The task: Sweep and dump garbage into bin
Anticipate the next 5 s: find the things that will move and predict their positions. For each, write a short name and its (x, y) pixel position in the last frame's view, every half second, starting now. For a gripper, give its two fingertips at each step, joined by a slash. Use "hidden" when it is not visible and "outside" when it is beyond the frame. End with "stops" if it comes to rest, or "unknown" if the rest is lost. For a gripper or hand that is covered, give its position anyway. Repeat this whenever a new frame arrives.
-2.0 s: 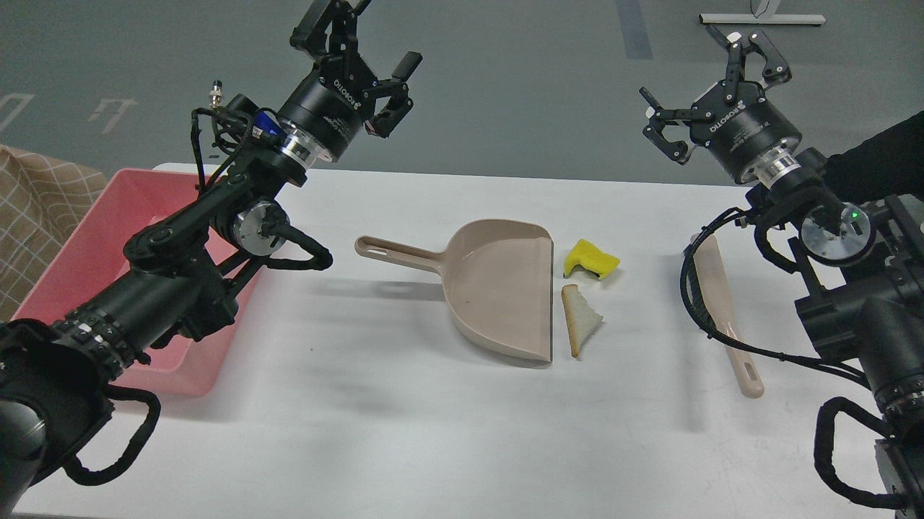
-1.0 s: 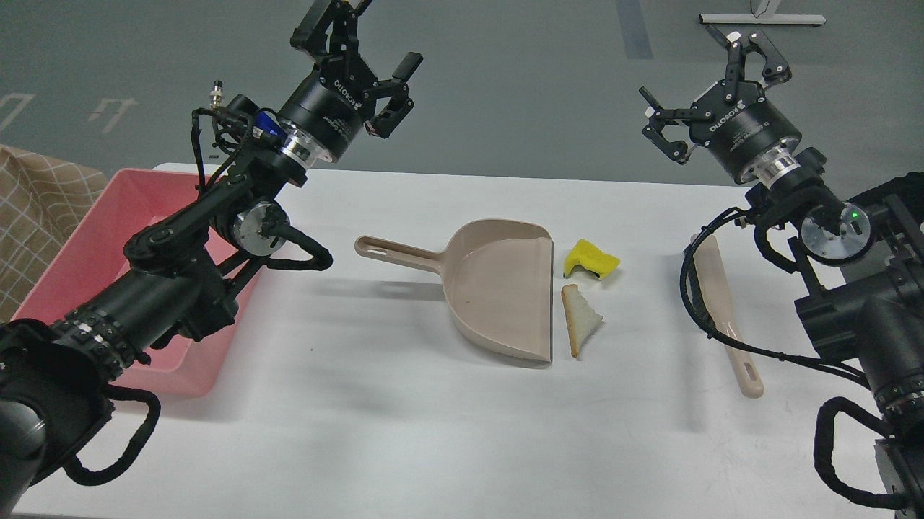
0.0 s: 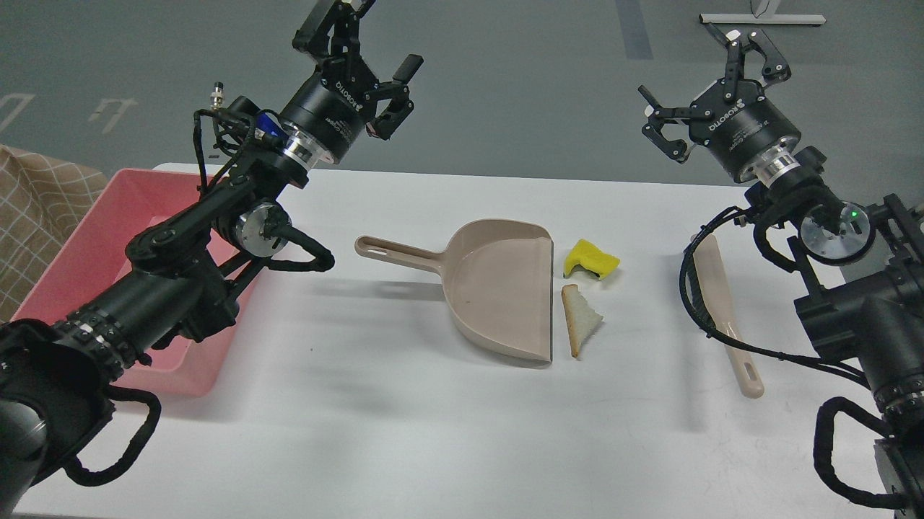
robot's left gripper: outside/(419, 53) outside/(419, 58) (405, 6)/(419, 64) (395, 75)/(388, 118) (403, 171)/(392, 206) (391, 229)/(379, 263) (397, 246)/(382, 278) (400, 249)/(381, 279) (408, 231)/(386, 259) (413, 235)/(396, 255) (410, 242)/(410, 242)

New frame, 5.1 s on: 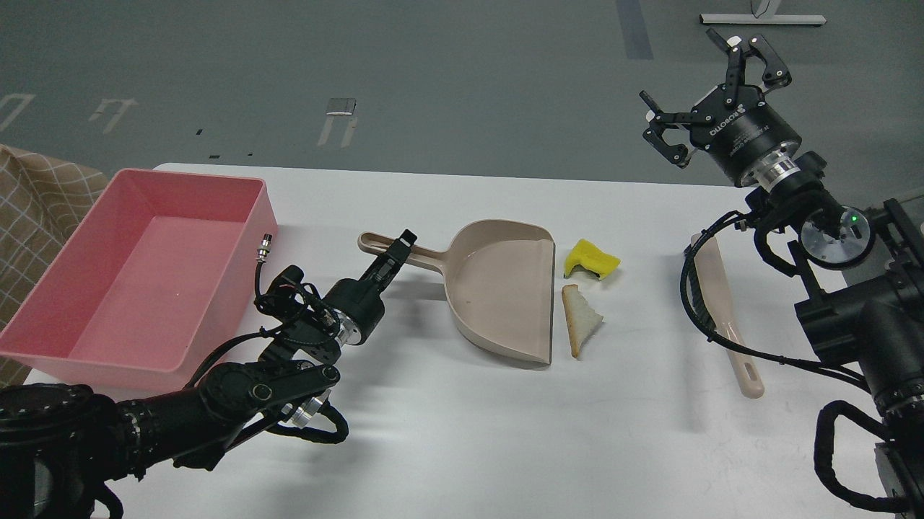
beige hand brush: (719, 307) (719, 307) (719, 307) (719, 307) (719, 307) (719, 307) (719, 307) (716, 306) (706, 304) (686, 303) (676, 322)
robot's left gripper: (413, 242)/(413, 242) (414, 233)/(414, 233) (413, 230)/(413, 230) stops
robot's right gripper: (711, 32)/(648, 88) (706, 29)/(644, 87) (681, 51)/(659, 122) (690, 115)/(724, 162) (712, 261)/(766, 282) (724, 315)/(776, 335) (713, 329)/(754, 343) (708, 336)/(725, 341) (715, 328)/(715, 328) (696, 342)/(696, 342) (679, 356)/(679, 356)

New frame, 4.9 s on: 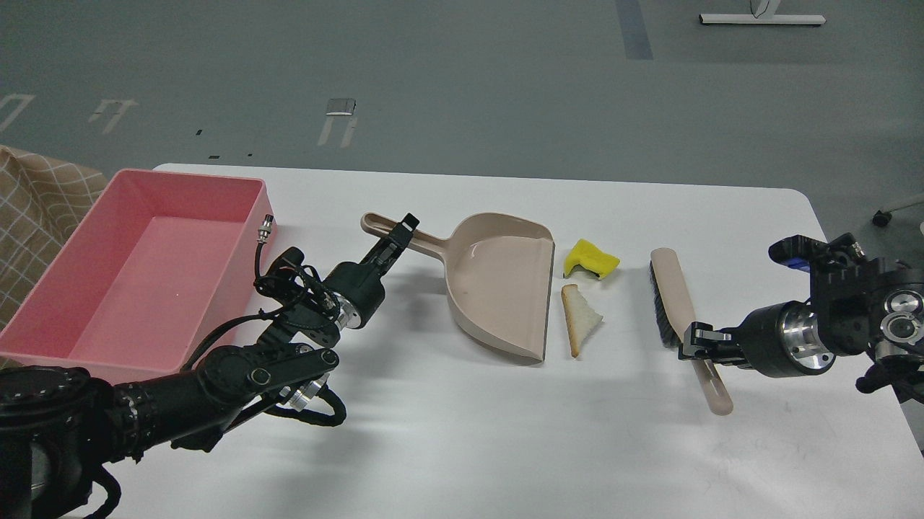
beige dustpan: (485, 277) (485, 277) (485, 275) (485, 275) (484, 274) (482, 273) (479, 268) (472, 256) (454, 220) (400, 175) (348, 133)
beige hand brush: (684, 323) (635, 319) (573, 303) (524, 293) (499, 275) (491, 256) (491, 229) (529, 180) (638, 145) (658, 181) (677, 215)
yellow and green sponge piece: (591, 261) (579, 258) (521, 246) (487, 245) (479, 247) (476, 248) (476, 247) (473, 236) (455, 201) (402, 158) (352, 117)
triangular bread slice: (580, 319) (580, 319) (551, 314) (520, 308) (501, 308) (499, 308) (496, 304) (491, 291) (478, 252) (426, 208) (377, 166)
robot's left gripper: (414, 224)/(414, 224) (413, 223)/(413, 223) (414, 221)/(414, 221) (413, 219)/(413, 219) (417, 219)/(417, 219) (414, 217)/(414, 217) (408, 214)/(408, 214) (400, 200)/(400, 200) (374, 176)/(374, 176) (315, 131)/(315, 131) (238, 96)/(238, 96)
robot's right gripper: (687, 357)/(687, 357) (636, 352)/(636, 352) (572, 335)/(572, 335) (524, 331)/(524, 331) (497, 310)/(497, 310) (493, 298)/(493, 298) (489, 268)/(489, 268) (525, 216)/(525, 216) (637, 181)/(637, 181) (670, 226)/(670, 226) (669, 249)/(669, 249)

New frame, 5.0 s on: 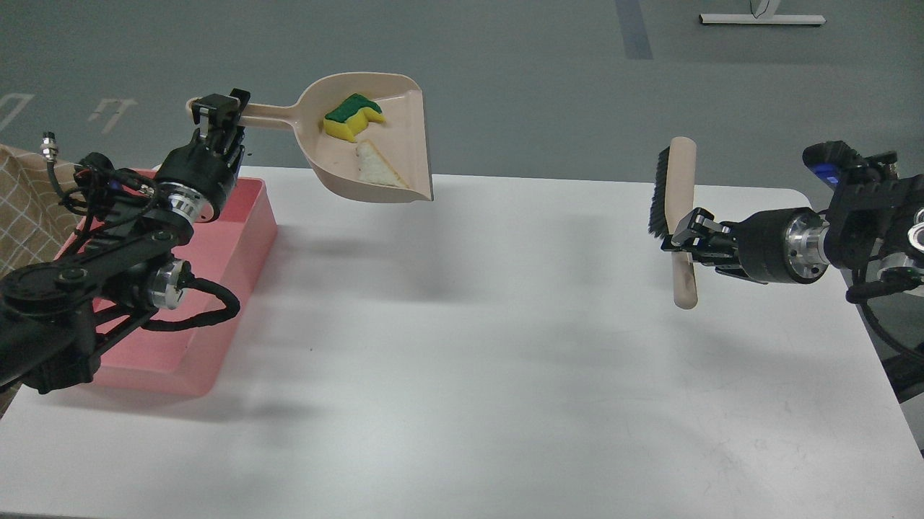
beige dustpan: (348, 133) (236, 129) (152, 157) (94, 165) (82, 166) (71, 159) (61, 158) (63, 150) (164, 124) (322, 152) (454, 215)
beige hand brush: (677, 215) (674, 218) (670, 221) (669, 222) (665, 221) (662, 221) (661, 221) (661, 223) (662, 242) (665, 235) (666, 246)
yellow and green sponge piece: (352, 117) (248, 112) (169, 141) (117, 147) (127, 151) (189, 203) (230, 238) (230, 238) (230, 238) (230, 238) hidden
triangular bread slice: (377, 166) (268, 165) (184, 194) (124, 205) (110, 211) (100, 212) (115, 230) (195, 316) (196, 319) (196, 319) hidden
robot's left gripper: (236, 95)/(236, 95) (118, 81)/(118, 81) (27, 105)/(27, 105) outside outside outside outside outside (28, 17)/(28, 17) (234, 78)/(234, 78) (368, 142)/(368, 142)
robot's right gripper: (669, 249)/(669, 249) (667, 253)/(667, 253) (663, 255)/(663, 255) (661, 255)/(661, 255) (658, 254)/(658, 254) (658, 254)/(658, 254) (655, 252)/(655, 252) (653, 253)/(653, 253) (656, 275)/(656, 275) (660, 266)/(660, 266) (660, 277)/(660, 277)

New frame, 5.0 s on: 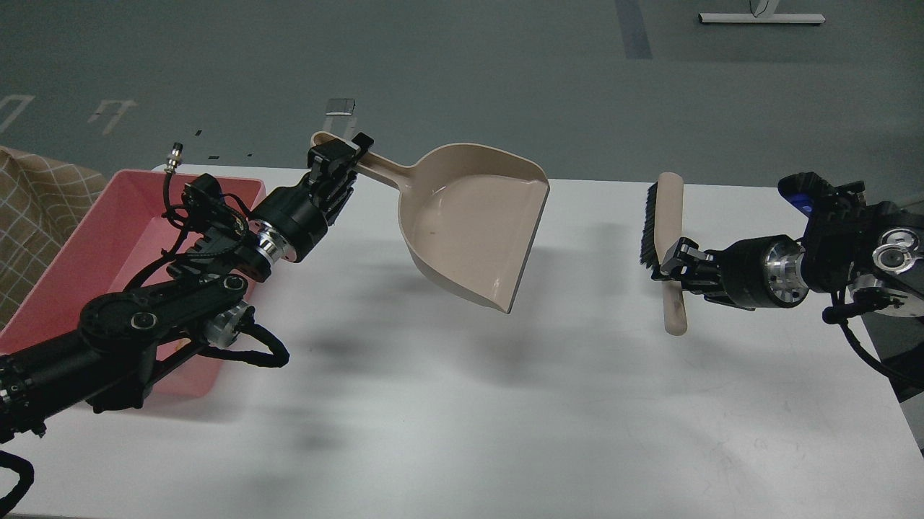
beige dustpan: (458, 216) (489, 252) (495, 263) (485, 268) (482, 272) stops
beige hand brush: (666, 247) (673, 274) (681, 275) (684, 277) (680, 281) (665, 288) stops
robot's left gripper: (369, 144)/(369, 144) (408, 188)/(408, 188) (412, 205)/(412, 205) (407, 216)/(407, 216) (404, 219)/(404, 219) (403, 210)/(398, 237) (402, 219)/(394, 257) (379, 219)/(374, 258) (361, 195)/(362, 237) (376, 18)/(381, 73) outside
robot's right gripper: (660, 278)/(661, 278) (668, 305)/(668, 305) (677, 305)/(678, 305) (674, 306)/(679, 308) (671, 307)/(681, 313) (663, 299)/(698, 323) (660, 292)/(704, 322) (655, 293)/(700, 321) (675, 262)/(725, 292) (683, 12)/(692, 84) outside

